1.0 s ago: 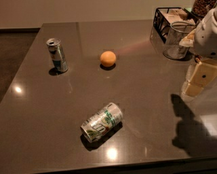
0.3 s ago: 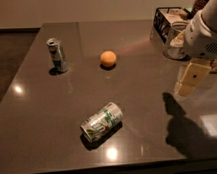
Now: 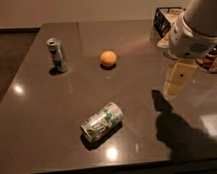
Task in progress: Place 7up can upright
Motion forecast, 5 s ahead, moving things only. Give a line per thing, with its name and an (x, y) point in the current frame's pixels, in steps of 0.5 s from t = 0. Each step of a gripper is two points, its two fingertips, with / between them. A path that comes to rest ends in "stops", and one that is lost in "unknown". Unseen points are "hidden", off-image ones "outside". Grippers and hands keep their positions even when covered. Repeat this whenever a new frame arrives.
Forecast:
silver and green 7up can: (102, 122) (102, 122) (102, 122) (102, 122) (102, 122) (102, 122) (101, 122) (104, 113) (109, 95) (112, 88) (113, 85)
robot gripper with tan fingers: (169, 98)/(158, 45) (150, 106)/(133, 52) (131, 122)/(108, 65) (122, 136)/(93, 80) (118, 146)/(85, 93) (117, 145)/(89, 103) (108, 135)/(97, 115) (107, 126)/(100, 104) (109, 109)/(103, 86) (109, 101)/(108, 77) (107, 97)/(110, 74)

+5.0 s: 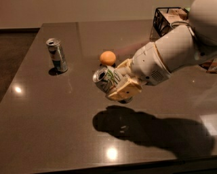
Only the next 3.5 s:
silver and green 7up can: (113, 85) (111, 85) (109, 87) (108, 91) (108, 95) (109, 98) (109, 100) (107, 101)
robot gripper with tan fingers: (107, 97)/(110, 74) (103, 96)/(108, 75) (100, 97)/(106, 77) (99, 101)/(104, 82) (99, 106)/(103, 87) (100, 108)/(104, 90) (100, 111)/(104, 91) (98, 113)/(103, 91)

